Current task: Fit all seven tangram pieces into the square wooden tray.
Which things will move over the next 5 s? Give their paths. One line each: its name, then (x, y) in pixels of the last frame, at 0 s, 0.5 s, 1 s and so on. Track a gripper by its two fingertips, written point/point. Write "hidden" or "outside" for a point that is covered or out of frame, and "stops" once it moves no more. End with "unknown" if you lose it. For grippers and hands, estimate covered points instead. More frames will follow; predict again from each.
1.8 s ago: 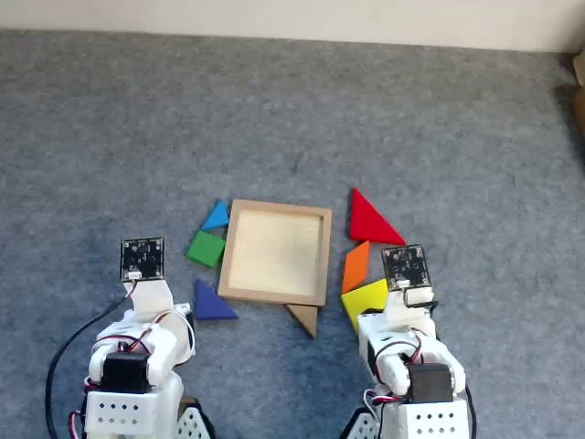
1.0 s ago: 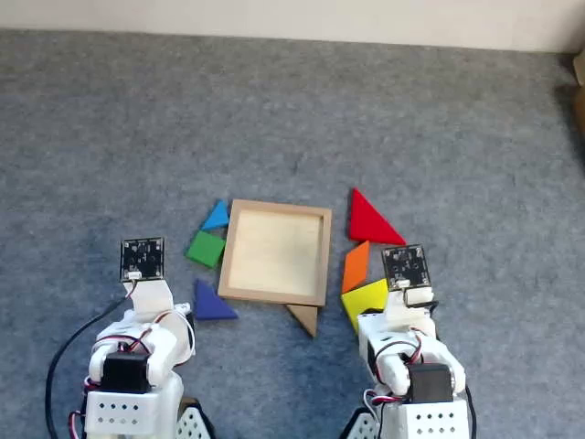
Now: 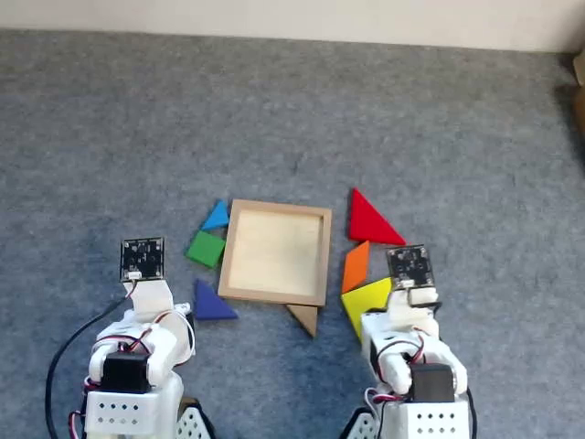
large red triangle: (370, 223) (370, 223) (370, 223) (370, 223) (370, 223) (370, 223) (371, 224) (374, 232) (377, 238) stops
orange parallelogram: (356, 267) (356, 267) (356, 267) (356, 267) (356, 267) (356, 267) (356, 267) (355, 272) (355, 275) (355, 276) (355, 282)
right gripper: (396, 294)/(403, 293) (391, 267)/(400, 265) (387, 240)/(397, 236) (374, 224)/(391, 217) (353, 226)/(382, 212) (352, 231)/(381, 214) (354, 230)/(382, 213) (357, 228)/(384, 214) (358, 233)/(385, 219) (358, 244)/(385, 226) (359, 256)/(387, 233)

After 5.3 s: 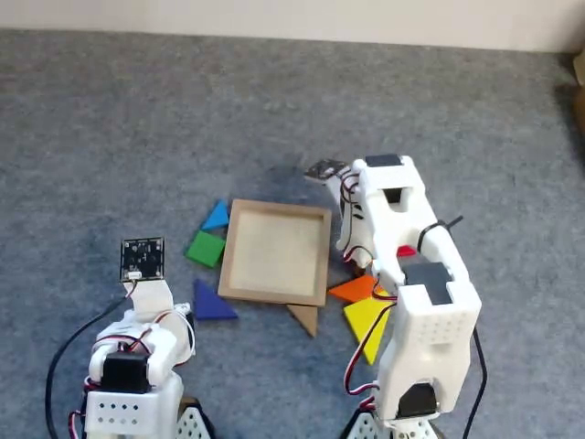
right gripper: (360, 263)/(388, 238) (364, 262)/(390, 237) (366, 259)/(391, 235) (368, 252)/(390, 231) (361, 247)/(387, 230) (354, 242)/(384, 229) (353, 241)/(383, 229) (354, 241)/(382, 230) (355, 239)/(383, 230) (357, 238)/(384, 229) (318, 243)/(337, 225)

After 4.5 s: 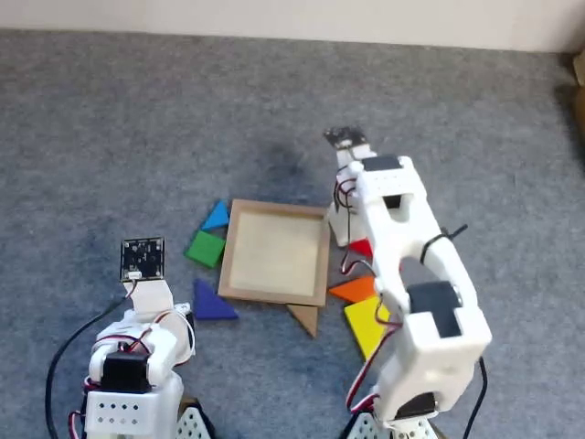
large red triangle: (376, 239) hidden hidden hidden hidden (278, 227) (279, 226) stops
right gripper: (357, 238)/(384, 229) (318, 243)/(337, 225) (285, 248)/(296, 222) (279, 250)/(285, 223) (279, 249)/(283, 222) (278, 241)/(291, 214) (286, 231)/(307, 208) (300, 222)/(325, 206) (314, 213)/(344, 203) (340, 237)/(372, 234) (354, 279)/(386, 282)

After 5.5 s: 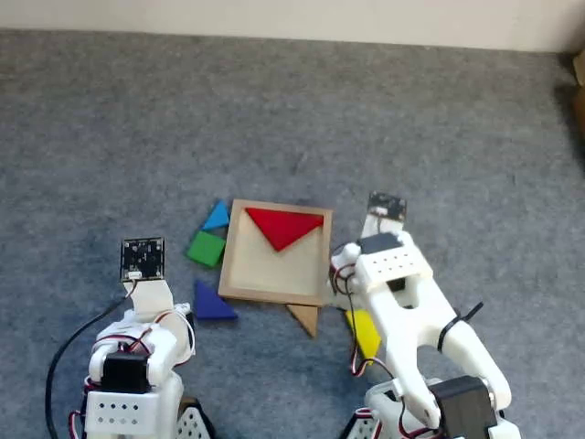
large yellow triangle: (370, 320) (371, 320) (374, 318) (381, 313) (361, 280) (313, 264) (306, 254) stops
right gripper: (354, 302)/(387, 307) (352, 312)/(386, 318) (357, 309)/(389, 315) (365, 303)/(396, 306) (346, 272)/(377, 274) (296, 257)/(326, 259) (287, 247)/(318, 248) (286, 246)/(320, 248) (301, 246)/(336, 248) (346, 246)/(379, 248) (346, 284)/(376, 273)

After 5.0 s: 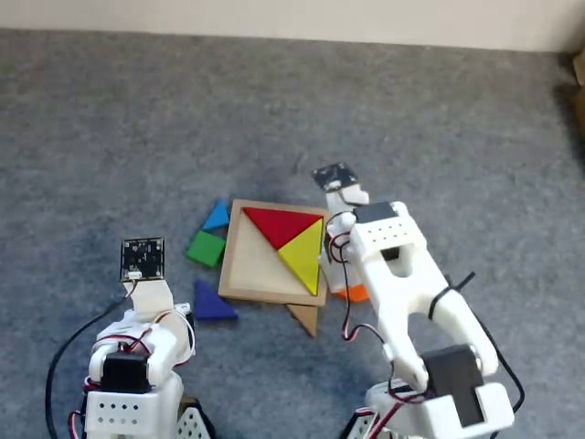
right gripper: (346, 284)/(376, 273) (345, 292)/(375, 277) (345, 297)/(372, 280) (345, 303)/(370, 284) (347, 301)/(368, 284) (349, 297)/(366, 282) (345, 296)/(363, 281) stops

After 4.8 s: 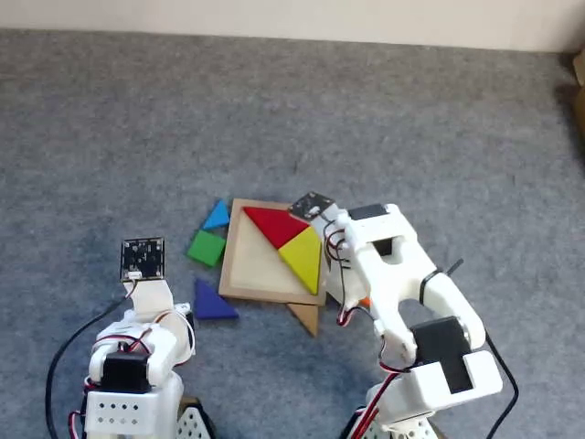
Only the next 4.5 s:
large red triangle: (281, 224) (280, 224) (269, 222) stops
large yellow triangle: (306, 253) (305, 253) (291, 253) stops
orange parallelogram: (353, 288) (352, 286) (329, 263) hidden hidden (332, 262) (329, 253) (299, 253) (258, 257) (266, 273)
square wooden tray: (276, 252) (275, 252) (263, 250) stops
green square: (206, 249) (206, 249) (194, 247) stops
right gripper: (344, 297)/(362, 282) (345, 293)/(359, 279) (347, 283)/(367, 266) (330, 285)/(351, 268) (324, 278)/(345, 263) (323, 269)/(341, 256) (321, 260)/(337, 247) (292, 262)/(306, 246) (252, 266)/(265, 250) (260, 282)/(272, 265)

